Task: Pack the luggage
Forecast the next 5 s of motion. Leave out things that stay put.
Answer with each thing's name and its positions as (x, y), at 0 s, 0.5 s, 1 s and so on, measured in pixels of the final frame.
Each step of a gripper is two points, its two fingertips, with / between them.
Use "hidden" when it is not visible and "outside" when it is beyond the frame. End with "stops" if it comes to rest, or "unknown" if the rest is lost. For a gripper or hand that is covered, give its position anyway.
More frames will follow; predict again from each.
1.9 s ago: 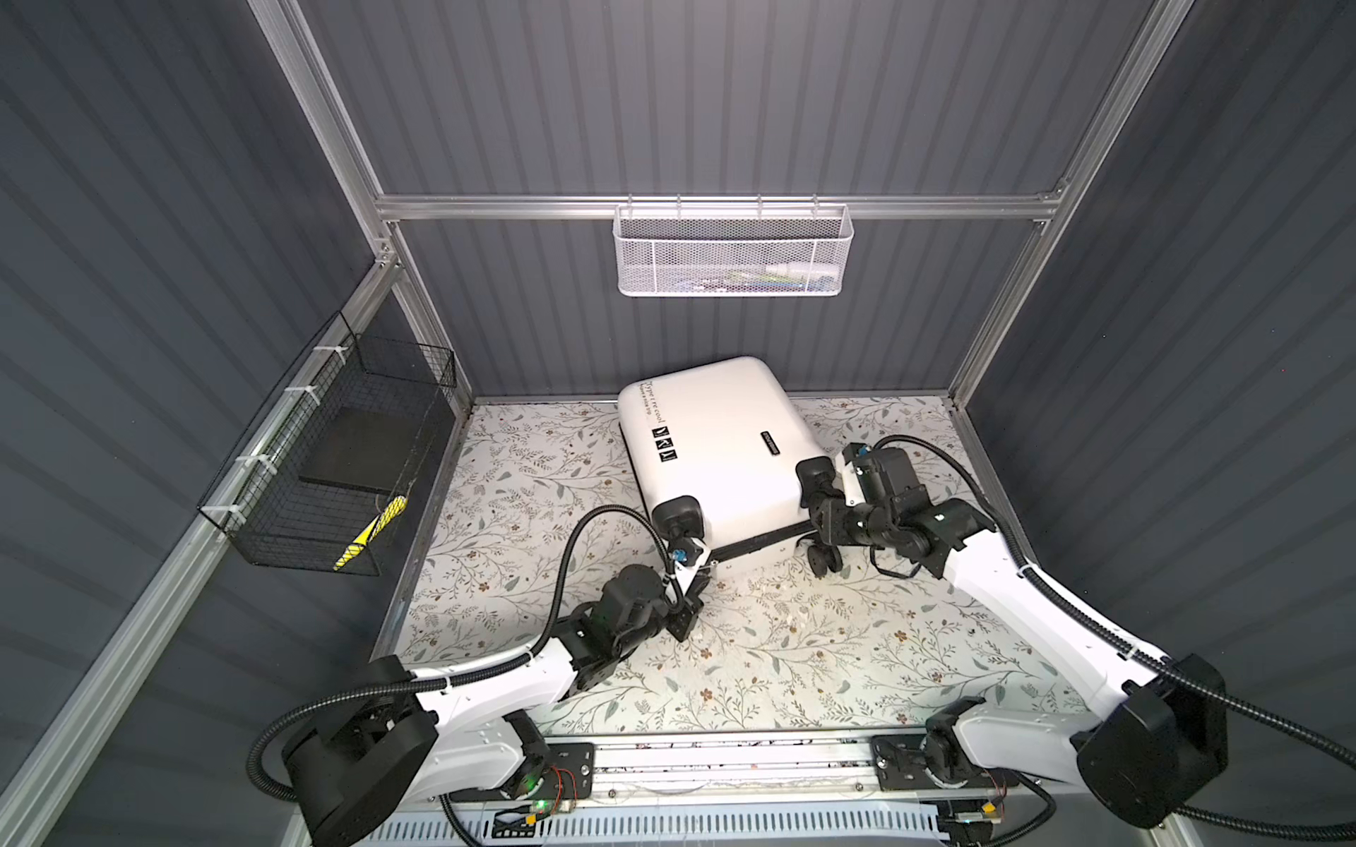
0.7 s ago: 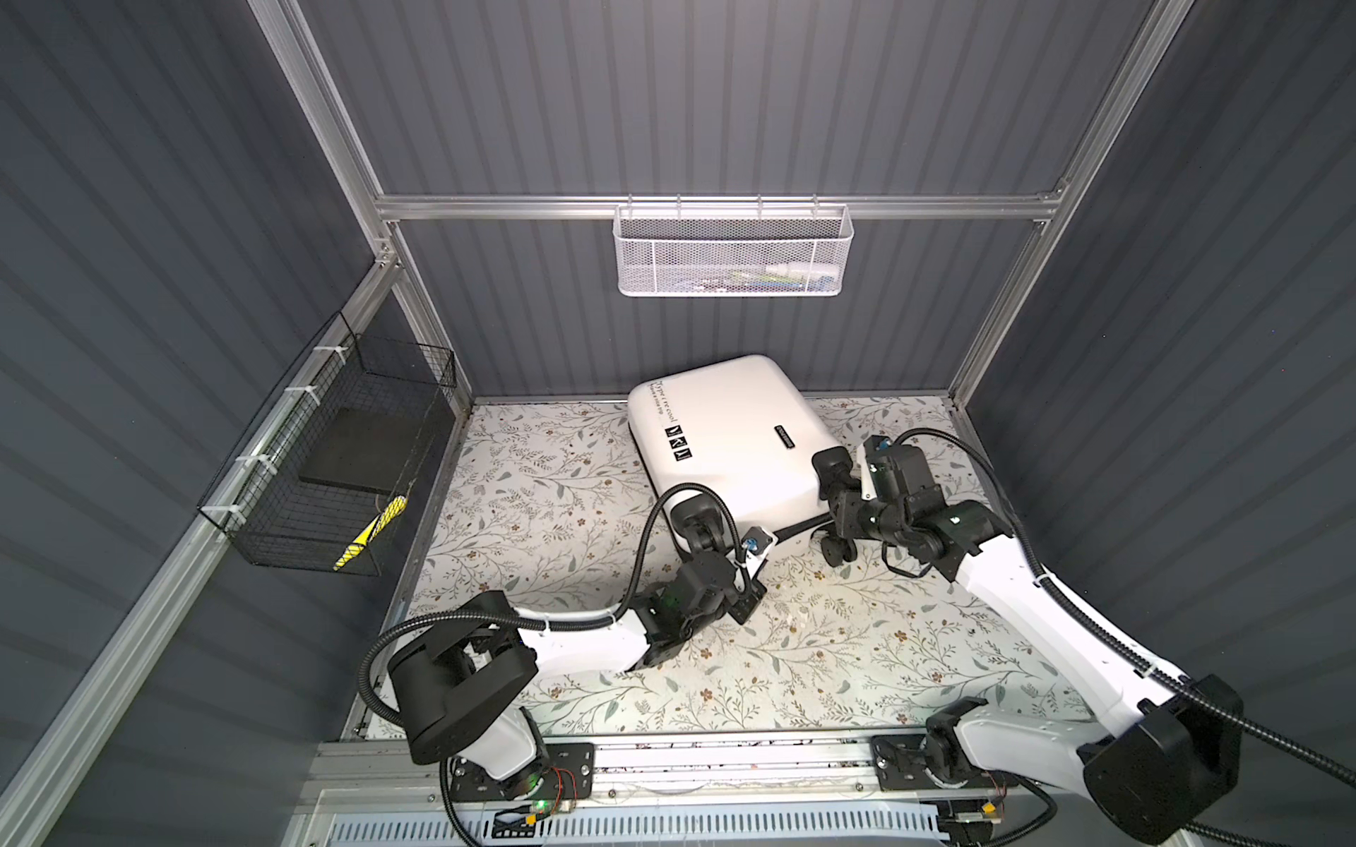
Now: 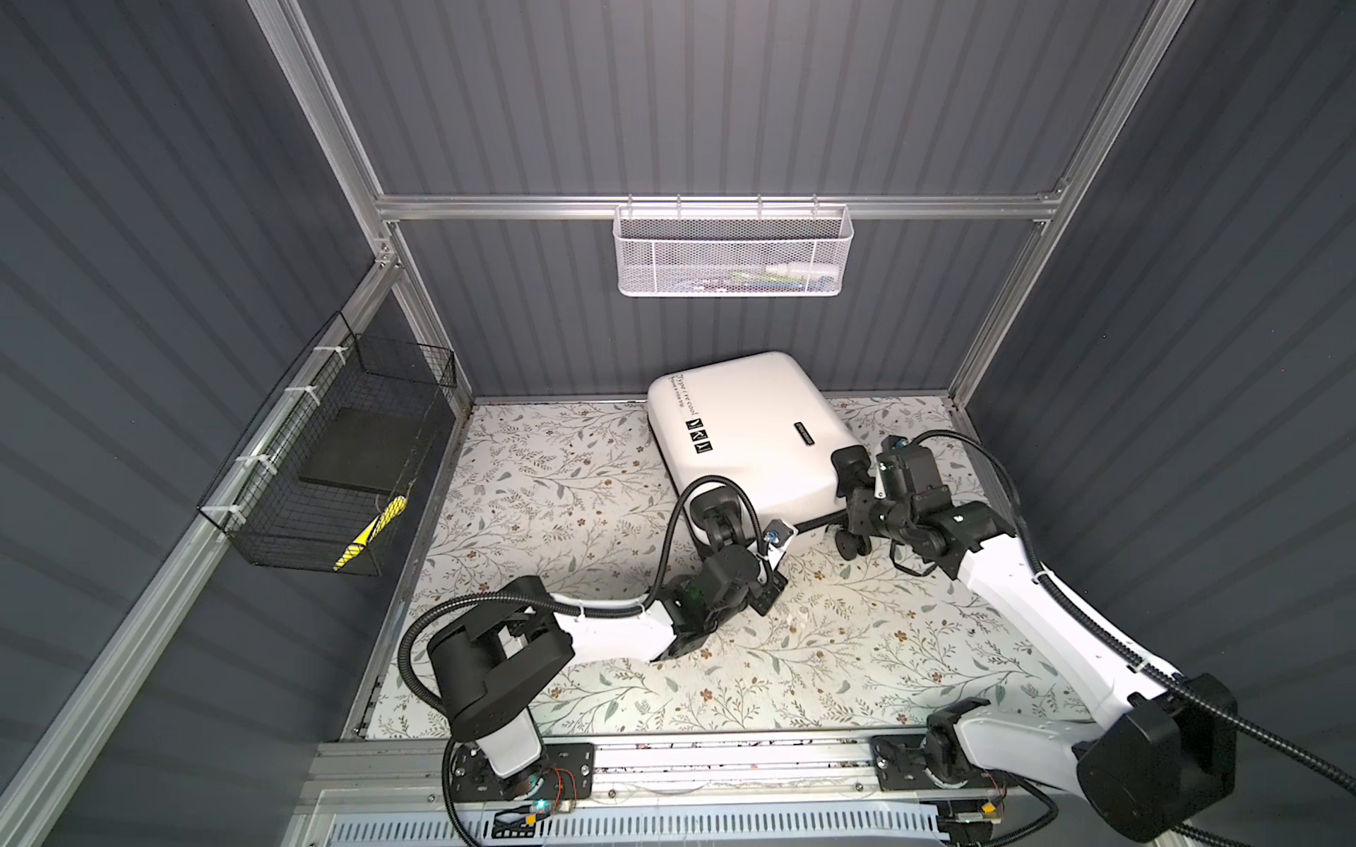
white wheeled suitcase: (756, 451) (767, 464) (771, 472) (751, 472) (733, 472) (687, 487) (657, 497) (653, 502) stops
robot's left gripper: (784, 557)/(785, 557) (798, 583)/(799, 584) (798, 585)/(798, 586) (793, 585)/(793, 586) (771, 582)/(776, 587) (732, 583)/(760, 612) (696, 546)/(747, 588) (646, 542)/(706, 566) (521, 503)/(595, 496) (513, 457)/(587, 446) (490, 479)/(541, 450)
robot's right gripper: (846, 505)/(870, 509) (891, 481)/(922, 499) (891, 535)/(912, 555) (858, 539)/(873, 553) (832, 539)/(847, 550) (811, 558)/(826, 568) (769, 574)/(784, 583) (782, 571)/(806, 584) (812, 548)/(844, 564) stops

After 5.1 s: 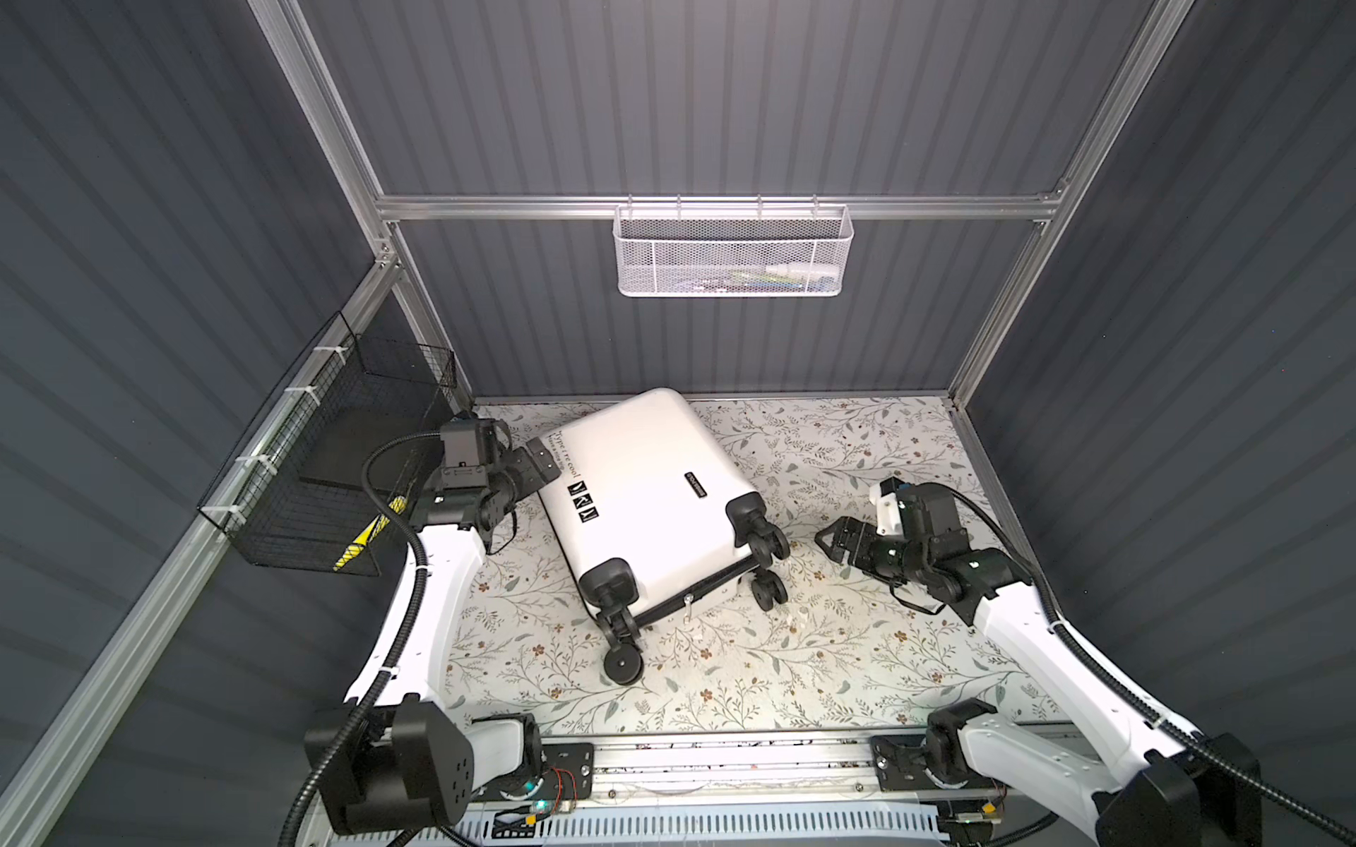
white wheeled suitcase: (646, 508) (675, 498) (697, 491) stops
robot's left gripper: (502, 485)/(549, 456) (545, 474)/(584, 447) (618, 403)/(655, 383) (598, 401)/(641, 386) (656, 499)/(703, 502) (685, 580)/(732, 596) (680, 616)/(728, 637) (658, 619)/(706, 637) (658, 624)/(689, 636) (678, 614)/(709, 634) (676, 604)/(708, 622)
robot's right gripper: (817, 537)/(854, 555) (832, 536)/(870, 554) (840, 543)/(878, 560) (811, 566)/(856, 576) (783, 569)/(835, 572) (767, 579)/(822, 576) (772, 581)/(810, 577) stops

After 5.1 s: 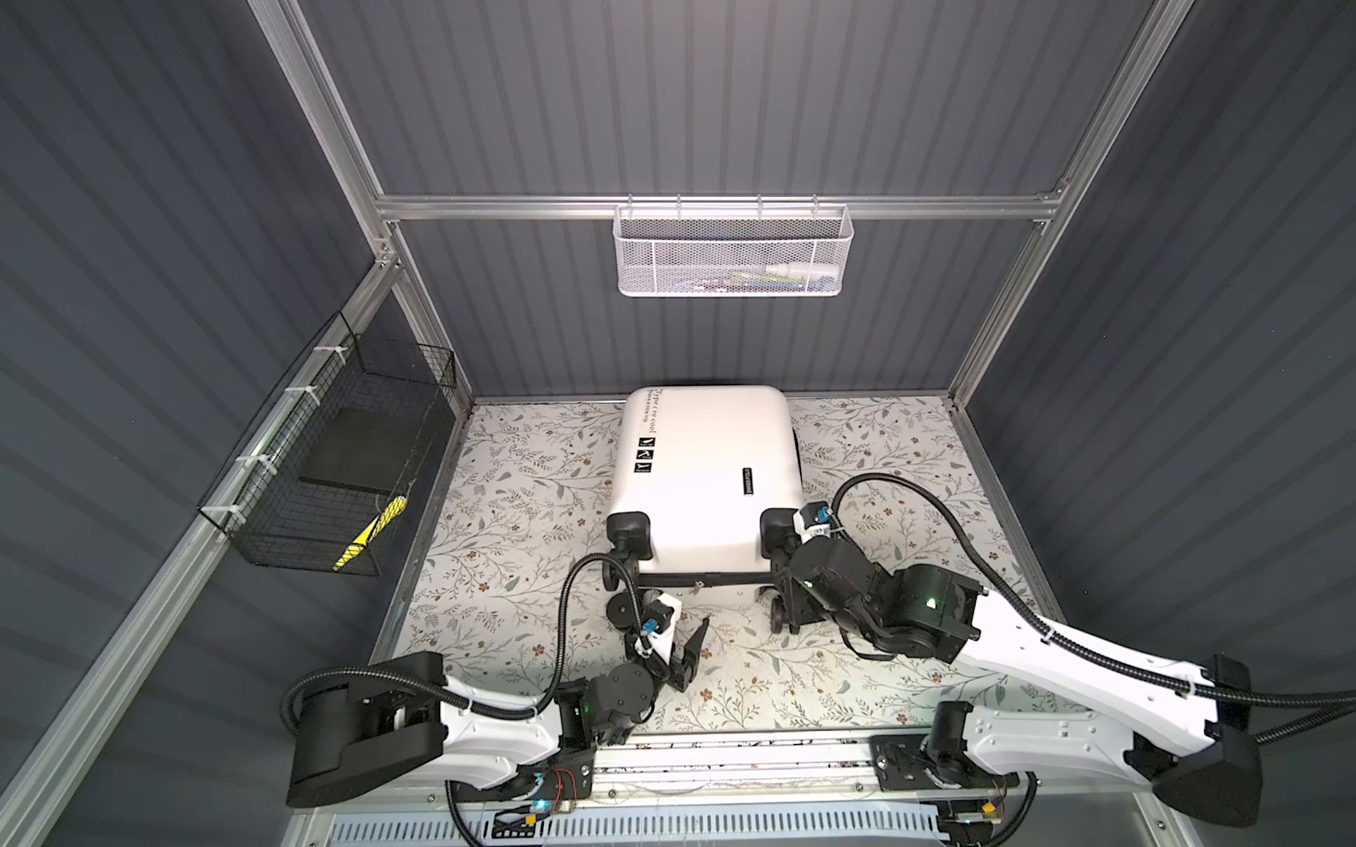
robot's left gripper: (675, 604)/(707, 621) (669, 591)/(699, 605) (677, 590)/(705, 603) (689, 587)/(706, 595) (690, 587)/(702, 593) (682, 586)/(709, 597) (684, 587)/(702, 595) (697, 584)/(704, 587) (697, 582)/(706, 586) (693, 590)/(701, 593) (688, 590)/(702, 595)

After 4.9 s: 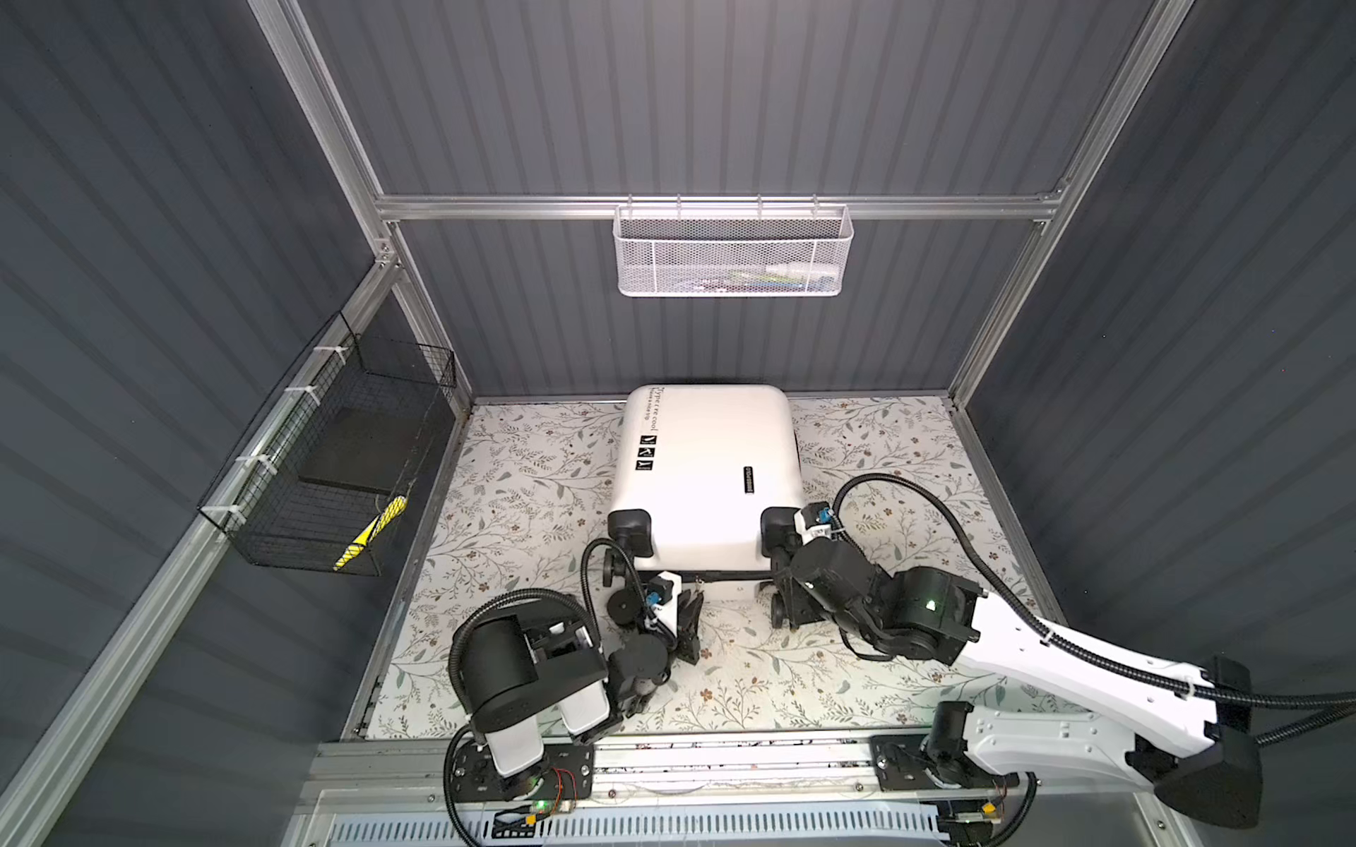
robot's left gripper: (688, 591)/(699, 595) (691, 584)/(707, 591) (694, 584)/(704, 587) (701, 586)/(702, 586) (713, 588)/(714, 588) (721, 588)/(722, 589) (762, 588)/(763, 589) (788, 581)/(789, 582) (779, 586)/(780, 587) (768, 590)/(770, 591) (764, 598)/(765, 599)
robot's right gripper: (778, 578)/(802, 575) (778, 578)/(802, 574) (779, 578)/(803, 575) (778, 578)/(802, 574) (781, 575)/(805, 571) (783, 571)/(807, 566) (783, 572)/(807, 567) (788, 570)/(813, 566) (849, 527)/(883, 535) (835, 586)/(853, 594) (800, 590)/(805, 593)

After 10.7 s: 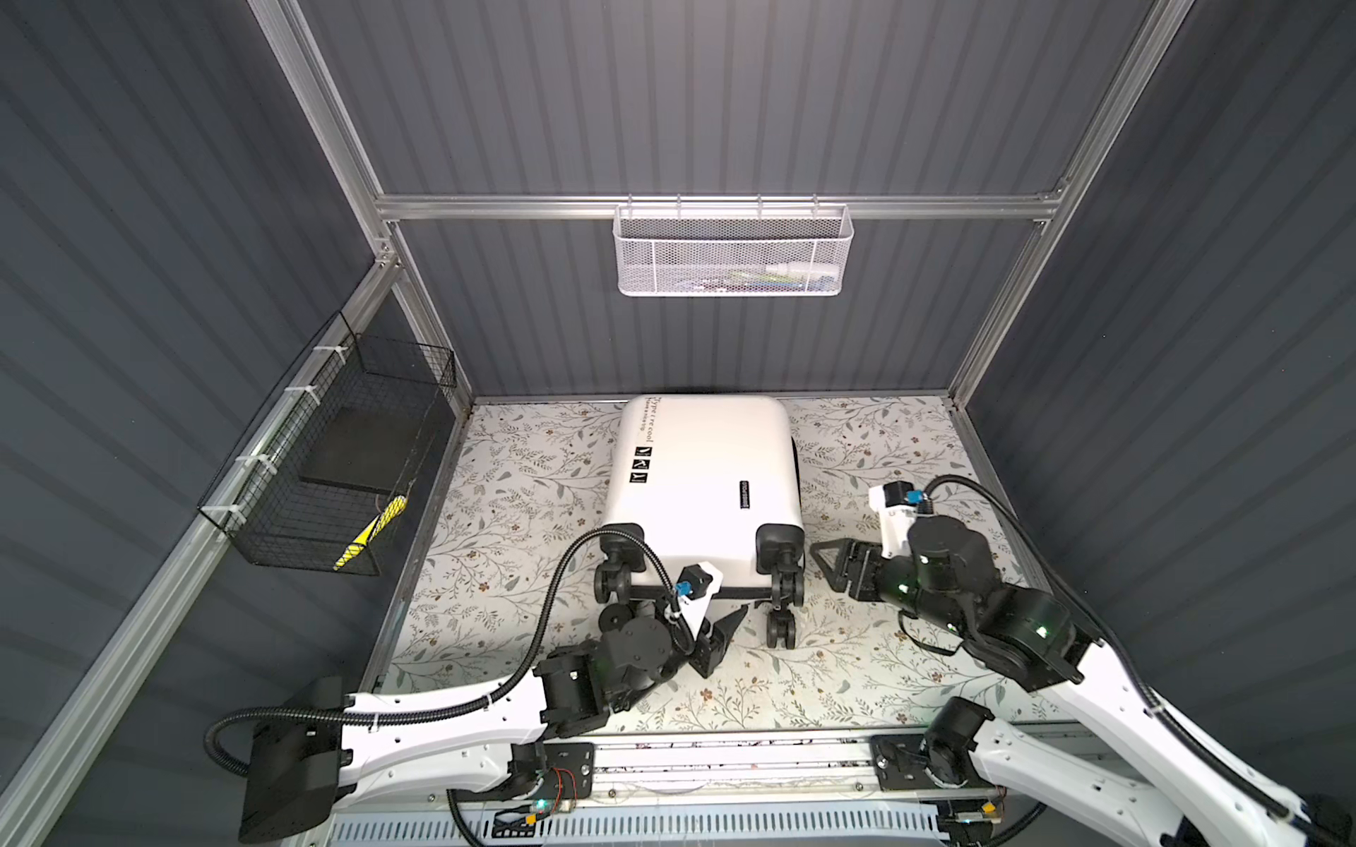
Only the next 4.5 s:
robot's left gripper: (721, 588)/(746, 609) (756, 596)/(787, 624) (770, 585)/(806, 612) (771, 576)/(802, 593) stops
robot's right gripper: (812, 548)/(844, 552) (823, 577)/(855, 584) (803, 572)/(829, 578) (802, 569)/(828, 575) (818, 570)/(848, 577) (807, 600)/(833, 601) (773, 609)/(792, 602) (765, 598)/(780, 592) stops

